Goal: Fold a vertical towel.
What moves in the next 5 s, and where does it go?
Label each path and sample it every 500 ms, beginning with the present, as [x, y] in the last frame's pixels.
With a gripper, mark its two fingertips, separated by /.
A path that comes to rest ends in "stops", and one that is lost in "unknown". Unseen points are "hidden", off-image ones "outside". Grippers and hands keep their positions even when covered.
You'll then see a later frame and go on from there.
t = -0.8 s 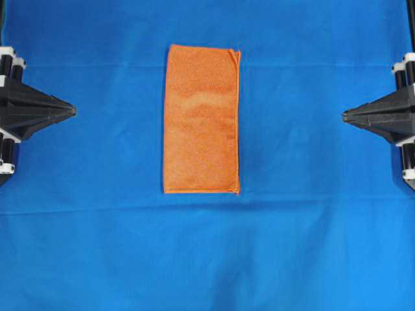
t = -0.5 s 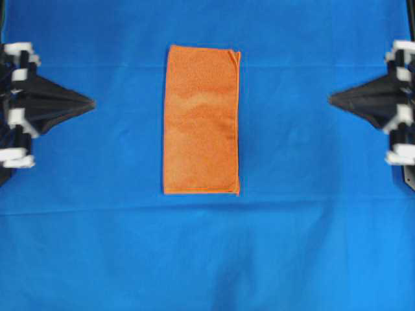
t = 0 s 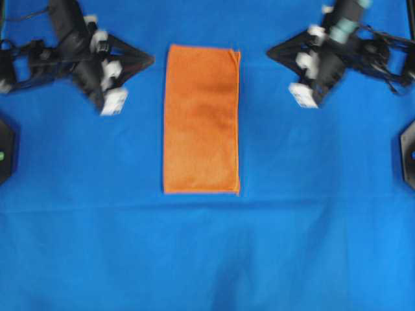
orange towel: [202, 120] [202, 120] [202, 120] [203, 115] [205, 109] [205, 102] [204, 113] [204, 136] stops
robot's left gripper: [151, 56]/[155, 65] [159, 32]/[178, 62] [173, 38]/[191, 64] [182, 48]/[185, 52] [187, 41]/[189, 45] [186, 29]/[189, 34] [180, 49]/[182, 54] [178, 119]/[179, 124] [179, 148]/[179, 154] [180, 154]/[181, 160] [180, 147]/[181, 169]
robot's right gripper: [266, 60]/[272, 46] [231, 59]/[246, 29] [229, 66]/[242, 39] [231, 63]/[236, 52] [235, 53]/[241, 43] [236, 42]/[242, 31] [235, 53]/[240, 40] [242, 120]/[244, 106] [240, 148]/[241, 135] [240, 156]/[241, 143] [238, 176]/[240, 139]

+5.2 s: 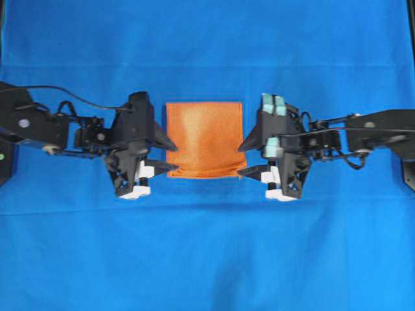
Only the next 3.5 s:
robot's left gripper: [176, 147]/[177, 170] [147, 138]/[144, 165] [78, 120]/[72, 151] [47, 113]/[44, 140] stops
robot's right gripper: [240, 180]/[241, 142] [271, 164]/[270, 119] [340, 141]/[338, 92] [359, 131]/[363, 88] stops

